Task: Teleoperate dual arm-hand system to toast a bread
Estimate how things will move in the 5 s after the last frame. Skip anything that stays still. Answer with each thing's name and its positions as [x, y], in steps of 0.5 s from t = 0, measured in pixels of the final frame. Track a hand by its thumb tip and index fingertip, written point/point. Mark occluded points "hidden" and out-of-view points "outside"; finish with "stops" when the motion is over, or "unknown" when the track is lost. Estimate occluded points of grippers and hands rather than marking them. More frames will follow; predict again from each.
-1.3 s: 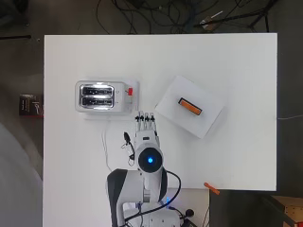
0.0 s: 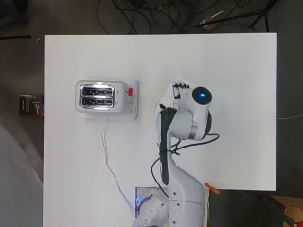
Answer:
orange-crusted bread slice: hidden [189, 108] [187, 107] [150, 95] [115, 90] [96, 91] [92, 92] [92, 93] [93, 94] [94, 91] [95, 90]
five-fingered robot hand: [161, 105]/[177, 98] [176, 114]/[189, 106] [187, 115]/[195, 107] [155, 103]/[158, 95] [121, 97]/[123, 89] [101, 97]/[103, 89] [98, 98]/[99, 89] [98, 98]/[99, 89] [91, 104]/[91, 84] [112, 92]/[123, 71] [124, 89]/[137, 74]

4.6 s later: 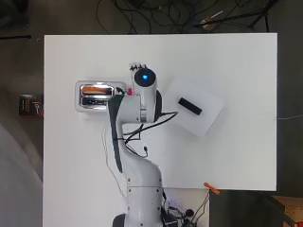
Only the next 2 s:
five-fingered robot hand: [117, 88]/[132, 68] [125, 89]/[138, 76] [131, 91]/[142, 80] [134, 98]/[139, 88] [122, 87]/[136, 70]

